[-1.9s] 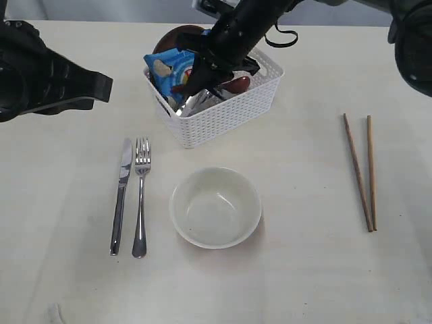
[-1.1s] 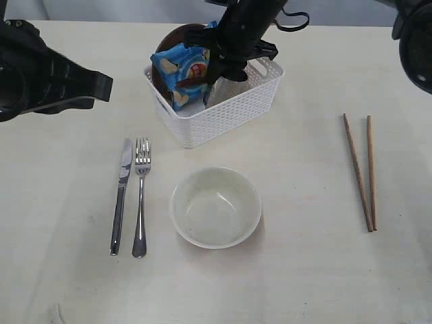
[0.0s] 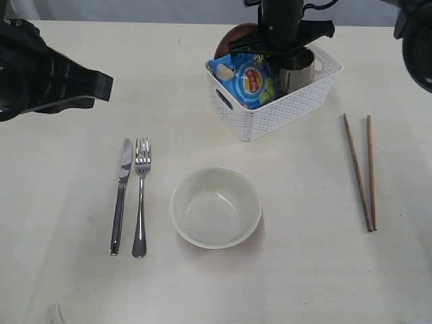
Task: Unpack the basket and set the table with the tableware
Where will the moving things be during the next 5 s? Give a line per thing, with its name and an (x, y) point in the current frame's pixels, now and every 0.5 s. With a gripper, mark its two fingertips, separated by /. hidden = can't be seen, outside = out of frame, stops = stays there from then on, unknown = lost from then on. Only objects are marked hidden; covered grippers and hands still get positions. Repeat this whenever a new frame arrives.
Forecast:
stainless steel cup: (296, 72) (196, 47) (164, 69) (155, 90) (148, 102) (144, 104) (141, 105) stops
robot's left gripper: (95, 98)/(95, 98) (95, 98)/(95, 98) (92, 97)/(92, 97) (72, 88)/(72, 88) (71, 87)/(71, 87) (71, 87)/(71, 87) (71, 87)/(71, 87) (71, 87)/(71, 87) (71, 87)/(71, 87) (71, 92)/(72, 92) (74, 94)/(75, 94)
robot's right gripper: (275, 72)/(278, 71) (184, 28)/(187, 27) (146, 76)/(149, 74) (136, 95)/(138, 92) (129, 106)/(132, 104) (122, 110)/(125, 108) (121, 112)/(124, 109) (118, 112)/(134, 99) (153, 16)/(155, 15) (296, 16)/(296, 16) (292, 64)/(292, 64)

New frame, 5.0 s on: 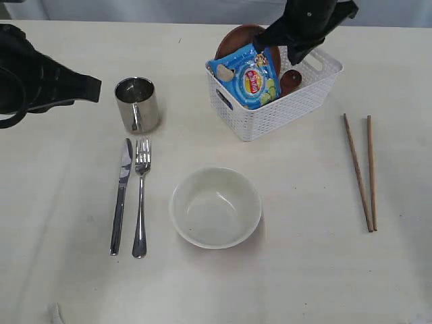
white perforated plastic basket: (273, 86) (273, 86) (273, 86) (272, 86) (271, 86) (266, 85) (261, 84) stops
blue chip bag: (246, 74) (246, 74) (246, 74) (246, 75) (245, 76) (240, 73) (240, 65) (258, 35) (342, 15) (422, 54) (431, 114)
round brown plate: (248, 61) (248, 61) (248, 61) (247, 61) (246, 61) (240, 60) (237, 62) (237, 65) stops
dark brown wooden spoon: (275, 95) (275, 95) (275, 95) (275, 95) (274, 95) (269, 94) (265, 92) (263, 93) stops
robot's right gripper: (292, 64)/(292, 64) (283, 92)/(283, 92) (272, 84)/(272, 84) (268, 61)/(293, 56) (246, 66)/(276, 56) (235, 79)/(259, 70) (246, 74)/(246, 74) (264, 26)/(264, 26) outside outside outside

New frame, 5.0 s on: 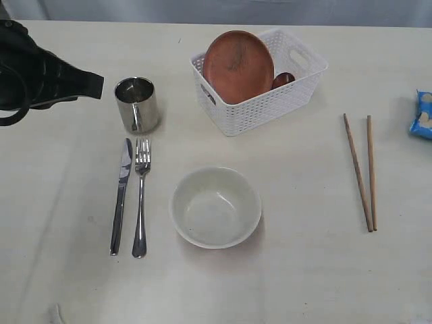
white perforated plastic basket: (258, 83) (258, 83) (258, 83) (259, 84) (278, 102) (293, 119) stops
round brown plate: (238, 68) (238, 68) (238, 68) (239, 69) (256, 84) (271, 105) (273, 113) stops
dark brown wooden spoon: (265, 96) (265, 96) (265, 96) (266, 97) (288, 116) (303, 139) hidden hidden hidden hidden hidden
robot's left gripper: (78, 90)/(78, 90) (78, 90)/(78, 90) (88, 94)/(88, 94) (88, 94)/(89, 94) (89, 95)/(89, 95) (90, 95)/(90, 95) (95, 101)/(95, 101) (95, 101)/(95, 101) (96, 102)/(96, 102) (100, 107)/(100, 107) (99, 108)/(99, 108)
robot's right gripper: outside (318, 3)/(340, 12) (279, 59)/(289, 58) (282, 80)/(282, 80) (292, 121)/(292, 121) (303, 118)/(303, 118) (327, 39)/(327, 39) (347, 37)/(347, 37) (340, 35)/(340, 35) (292, 70)/(319, 65) (292, 82)/(310, 81)

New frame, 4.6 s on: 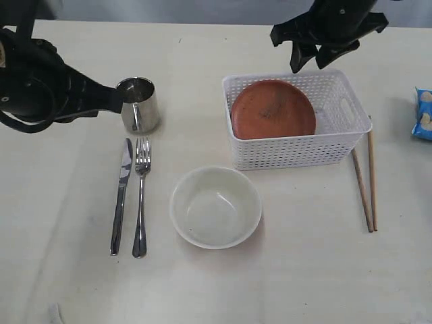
white perforated plastic basket: (294, 120) (294, 120) (294, 120) (291, 119) (286, 117) (286, 113) (287, 109) stops
round brown plate: (273, 115) (273, 114) (273, 114) (269, 113) (276, 108) (336, 96) (396, 84) (429, 111) (426, 167) (431, 169) (431, 161)
robot's right gripper: (290, 70)/(316, 66) (290, 83)/(309, 83) (288, 99)/(305, 99) (292, 108)/(300, 107) (297, 92)/(301, 92) (323, 51)/(327, 51) outside outside outside outside outside

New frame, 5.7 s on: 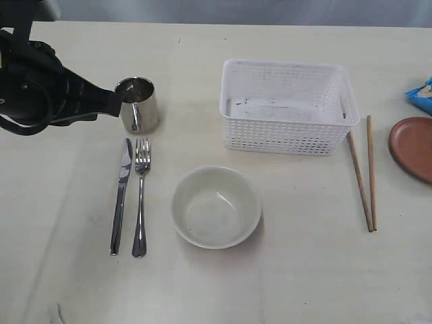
white perforated plastic basket: (288, 107) (288, 107) (288, 107) (288, 107) (288, 107) (288, 107) (288, 108) (288, 108) (289, 114) (288, 119) (288, 109)
robot's right gripper: outside (319, 13)/(319, 13) (272, 105)/(272, 105) (316, 85)/(316, 85) (266, 95)/(266, 95) (263, 111)/(263, 111) (277, 122)/(277, 122) (289, 127)/(289, 127) (286, 154)/(286, 154) (289, 143)/(289, 143) (322, 127)/(322, 127)

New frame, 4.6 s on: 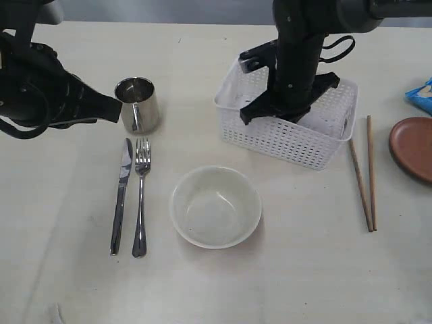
white perforated plastic basket: (286, 113) (288, 108) (290, 103) (291, 100) (287, 104) (278, 111) (273, 112) (275, 110) (278, 107) (279, 107) (276, 99)
robot's right gripper: (286, 134)/(286, 134) (325, 129)/(325, 129) (310, 126)/(310, 126) (282, 98)/(282, 98) (254, 118)/(276, 115) (252, 130)/(274, 124) (254, 133)/(276, 131) (253, 122)/(271, 122) (281, 85)/(286, 85) (314, 77)/(344, 67) (308, 92)/(324, 83)

